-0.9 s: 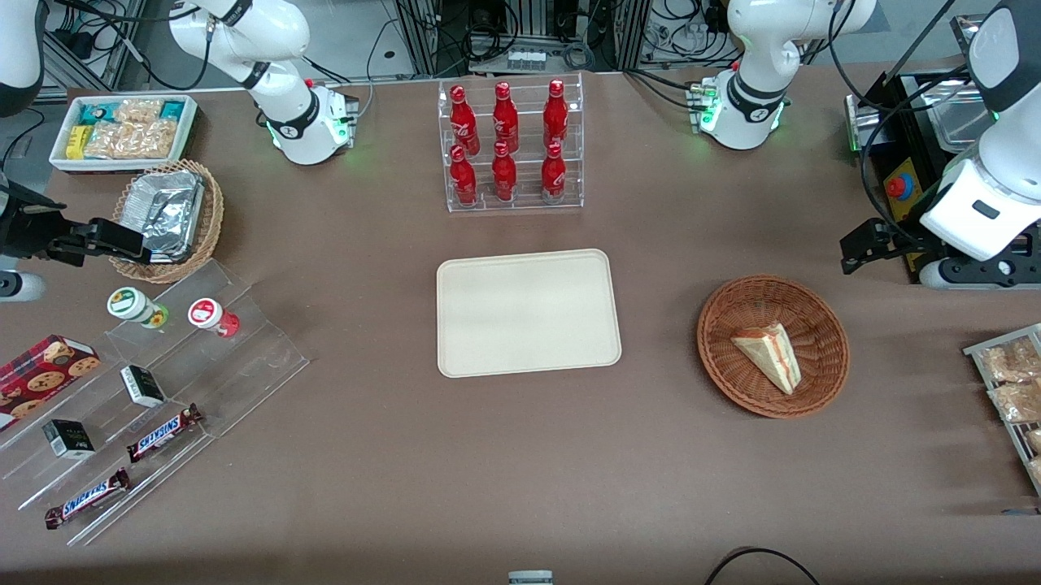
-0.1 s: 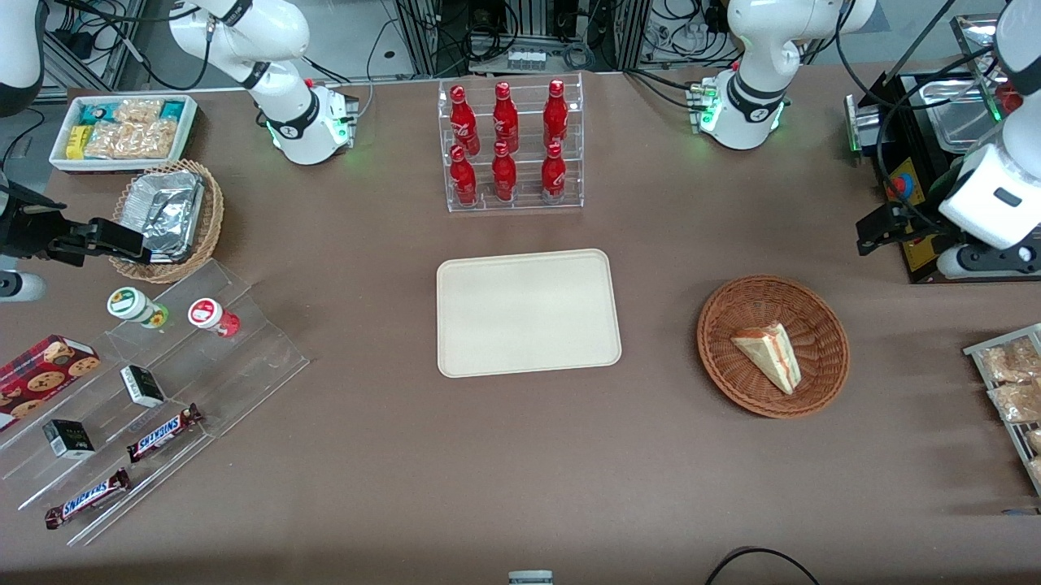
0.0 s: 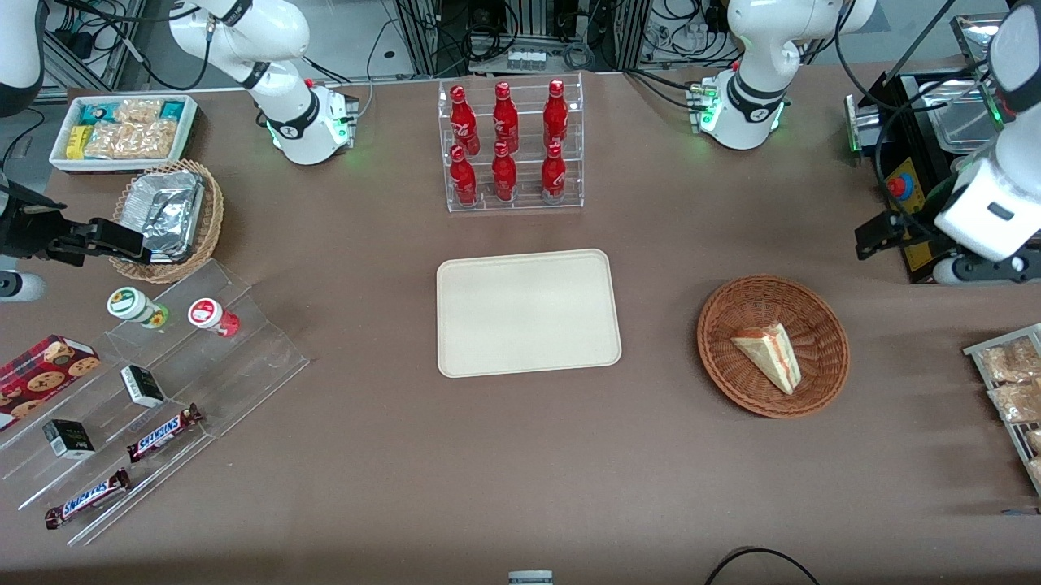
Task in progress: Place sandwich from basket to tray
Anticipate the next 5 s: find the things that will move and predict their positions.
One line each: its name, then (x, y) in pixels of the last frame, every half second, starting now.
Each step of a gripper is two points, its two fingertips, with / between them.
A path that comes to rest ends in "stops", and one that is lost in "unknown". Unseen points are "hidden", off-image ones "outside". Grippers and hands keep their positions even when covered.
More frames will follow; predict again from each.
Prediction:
triangular sandwich: (769, 354) (769, 354) (769, 354) (769, 354) (769, 354) (770, 355) (775, 357) (759, 350) (684, 335) (621, 328) (558, 320)
gripper: (862, 253)/(928, 250) (835, 305)/(885, 286) (795, 332)/(832, 307) (762, 345)/(797, 320) (755, 351)/(788, 327) (757, 352)/(781, 334) (767, 351)/(777, 343) (770, 337)/(780, 332) (658, 306)/(670, 303) (575, 292)/(586, 291) (532, 288)/(543, 288)

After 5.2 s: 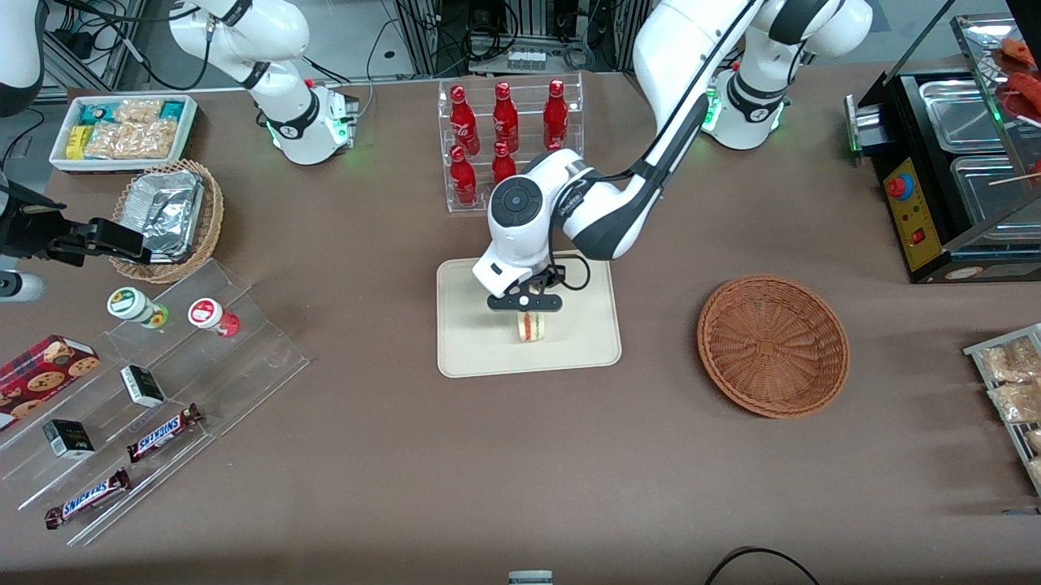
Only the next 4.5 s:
gripper: (526, 289)/(536, 289) (524, 290)/(535, 289) (516, 288)/(544, 287) (515, 289)/(562, 284) (605, 290)/(660, 280) (733, 269)/(797, 264) (817, 228)/(885, 229) (843, 212)/(912, 212) (860, 224)/(931, 224) unknown

